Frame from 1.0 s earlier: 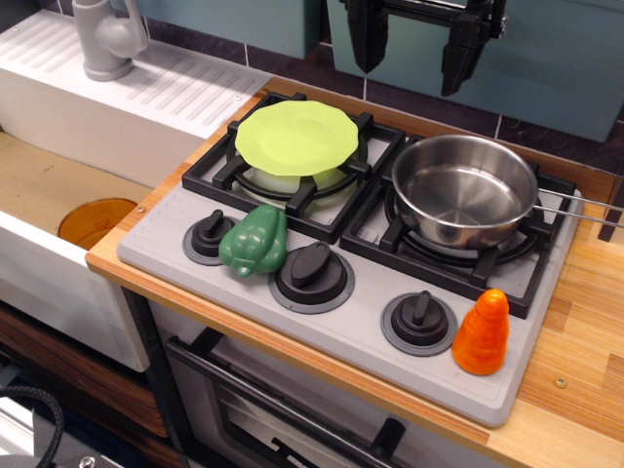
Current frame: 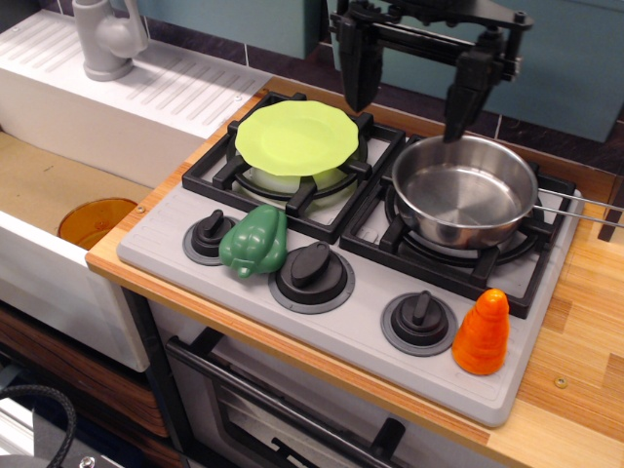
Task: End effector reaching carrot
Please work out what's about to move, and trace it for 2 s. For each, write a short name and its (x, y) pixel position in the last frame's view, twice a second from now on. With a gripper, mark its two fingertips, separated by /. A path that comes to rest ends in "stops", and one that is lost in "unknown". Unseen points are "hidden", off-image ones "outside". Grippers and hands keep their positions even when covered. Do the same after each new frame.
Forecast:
black robot gripper: (357, 109)/(449, 141) (367, 161)/(468, 199) (406, 213)/(510, 259) (433, 233)/(532, 280) (439, 278)/(535, 323)

